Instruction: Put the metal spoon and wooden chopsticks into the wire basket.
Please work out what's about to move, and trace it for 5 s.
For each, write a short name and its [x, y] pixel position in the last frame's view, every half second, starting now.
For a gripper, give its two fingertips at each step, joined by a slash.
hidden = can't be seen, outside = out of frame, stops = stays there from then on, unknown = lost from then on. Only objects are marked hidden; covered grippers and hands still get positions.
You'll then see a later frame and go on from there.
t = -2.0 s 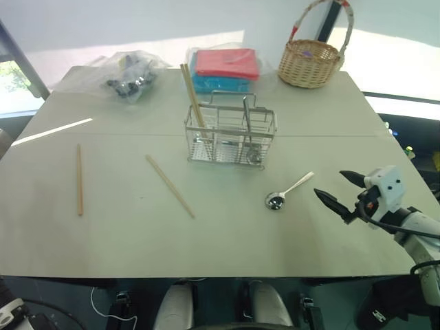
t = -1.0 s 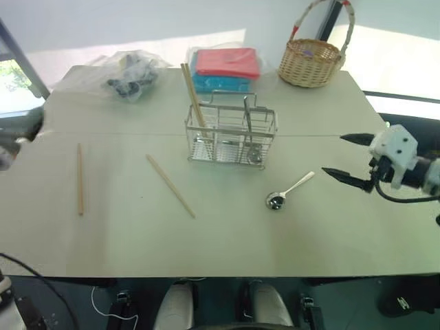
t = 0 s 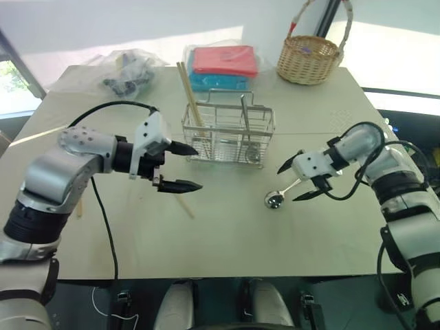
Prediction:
metal spoon: [287, 192] [287, 192] [283, 184] [303, 89] [254, 54] [246, 108] [251, 116] [256, 124] [261, 125] stops
left gripper: [199, 153]/[203, 186] [200, 155]/[204, 188] [198, 148]/[203, 181] [193, 125]/[202, 157] [193, 113]/[203, 146] [188, 105]/[201, 138] [97, 99]/[149, 123] [5, 92]/[97, 108] [26, 122]/[90, 133] [54, 144]/[86, 149] [77, 162]/[82, 162]
right gripper: [277, 173]/[292, 200] [281, 195]/[284, 197] [276, 184]/[278, 187] [297, 81]/[296, 85] [249, 42]/[247, 45] [243, 87]/[240, 90] [252, 99]/[247, 116] [262, 111]/[254, 142] [261, 126]/[254, 157] [263, 138]/[255, 168] [264, 146]/[256, 177]

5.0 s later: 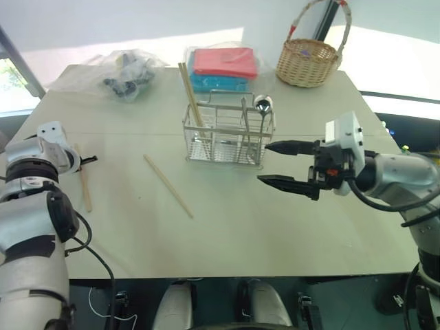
wooden chopstick: [83, 177] [96, 124] [135, 57] [201, 54] [210, 93] [199, 100] stops
wooden chopstick: [170, 186] [170, 186] [170, 186] [170, 186] [170, 186] [170, 186] [170, 186] [170, 186] [163, 187] [113, 138] [161, 4]
left gripper: [77, 162]/[82, 162] [84, 108]/[90, 107] [127, 32]/[132, 32] [201, 21]/[206, 21] [210, 67]/[219, 70] [185, 92]/[208, 96] [160, 122]/[187, 122] [135, 151]/[166, 148] [147, 163]/[153, 162] [90, 112]/[96, 111] outside
right gripper: [264, 146]/[256, 177] [268, 144]/[260, 173] [274, 143]/[263, 171] [279, 144]/[265, 170] [281, 143]/[267, 169] [276, 144]/[263, 170] [270, 145]/[258, 170] [264, 146]/[252, 171] [269, 144]/[255, 168] stops

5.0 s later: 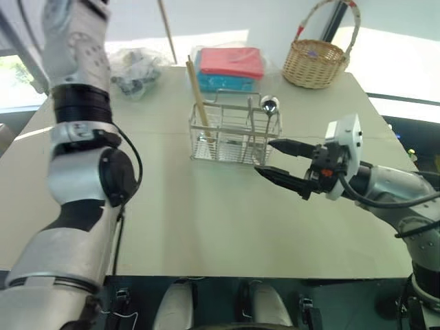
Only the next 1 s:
wooden chopstick: [161, 4] [211, 59] [208, 105]
left gripper: outside [209, 0]/[215, 0] [199, 28]/[230, 34]

